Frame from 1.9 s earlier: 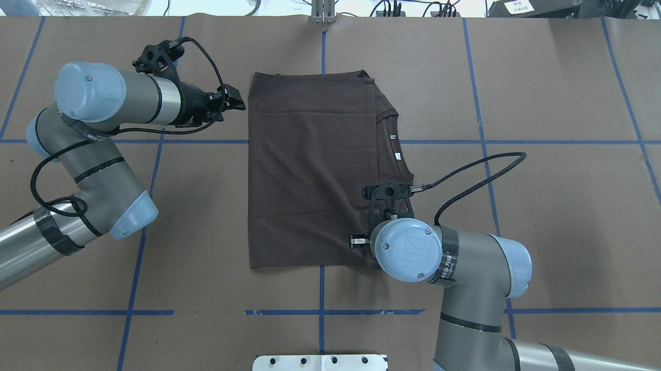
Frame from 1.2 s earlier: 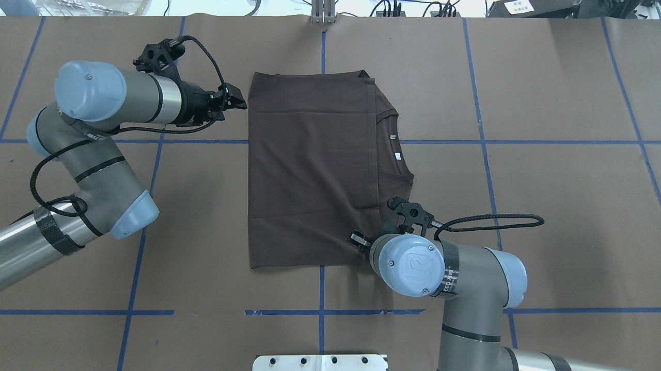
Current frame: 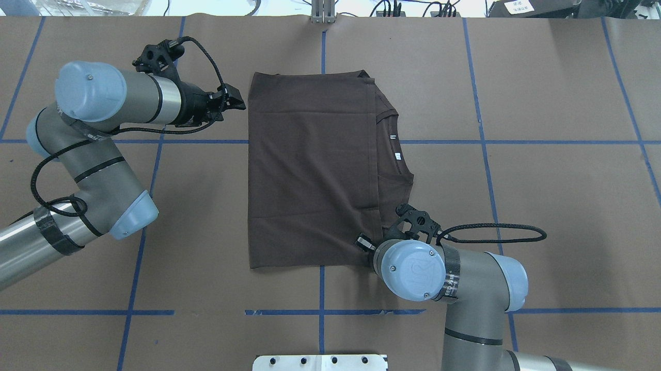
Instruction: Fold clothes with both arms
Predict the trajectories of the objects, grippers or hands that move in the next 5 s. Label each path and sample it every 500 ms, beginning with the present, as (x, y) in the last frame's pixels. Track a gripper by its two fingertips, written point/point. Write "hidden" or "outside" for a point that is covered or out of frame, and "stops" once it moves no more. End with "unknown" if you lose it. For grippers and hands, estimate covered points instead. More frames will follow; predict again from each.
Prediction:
robot's left gripper: (223, 116)/(243, 105) (222, 116)/(243, 105) (221, 116)/(241, 105) (224, 117)/(244, 105) (236, 147)/(256, 133) (247, 220)/(267, 205) (248, 263)/(268, 248) (253, 281)/(273, 267) (255, 282)/(273, 270) (256, 278)/(271, 268) (263, 264)/(263, 264)
robot's right gripper: (373, 251)/(385, 258) (375, 250)/(384, 256) (380, 250)/(380, 250) (381, 246)/(381, 246) (387, 250)/(387, 250) stops

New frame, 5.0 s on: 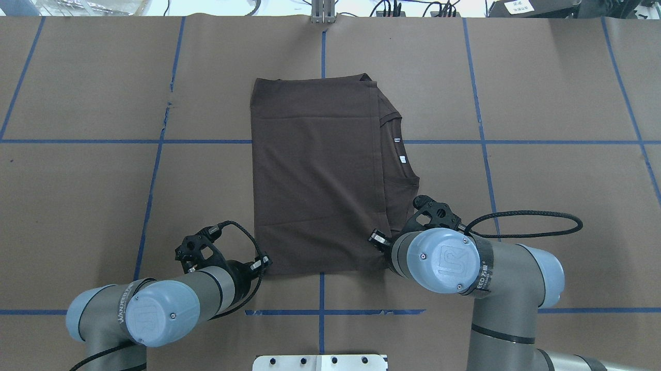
dark brown T-shirt: (328, 175) (328, 175) (328, 175) (328, 175) (328, 175) (328, 175) (329, 176) (331, 182) (333, 187) (335, 186) (336, 163)
robot's left gripper: (263, 266)/(263, 266) (263, 260)/(265, 259) (259, 267)/(277, 254) (257, 267)/(274, 254) (254, 271)/(272, 259) (257, 275)/(273, 264) (260, 273)/(271, 266) (268, 269)/(268, 269) (267, 267)/(267, 267) (263, 238)/(263, 237) (253, 164)/(253, 164)
robot's right gripper: (389, 253)/(390, 253) (389, 253)/(390, 253) (389, 253)/(390, 254) (389, 253)/(390, 254) (390, 253)/(390, 254) (389, 254)/(390, 254) (390, 254)/(390, 254) (390, 253)/(390, 254) (393, 258)/(393, 258) (403, 234)/(403, 235) (392, 154)/(392, 155)

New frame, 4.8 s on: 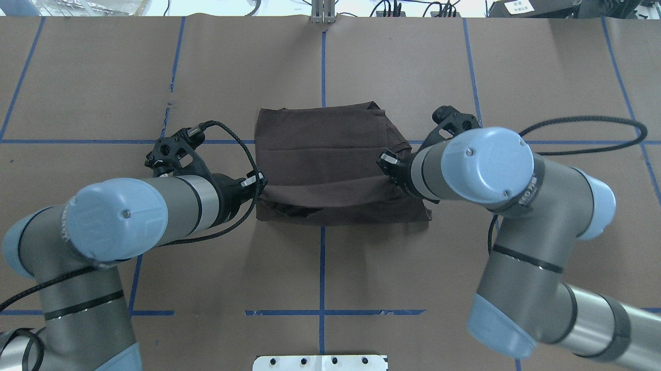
dark brown T-shirt: (335, 166) (337, 159) (335, 155) stops
robot's left gripper: (256, 187)/(256, 187) (252, 133)/(253, 133) (256, 106)/(257, 106) (221, 73)/(250, 62) (165, 94)/(202, 90) (32, 68)/(70, 79) outside outside outside outside outside
robot's right gripper: (395, 181)/(395, 182) (385, 127)/(386, 128) (375, 110)/(375, 110) (365, 61)/(384, 71) (420, 61)/(455, 74) (540, 51)/(579, 52) (595, 54)/(637, 53) (640, 75)/outside outside outside outside

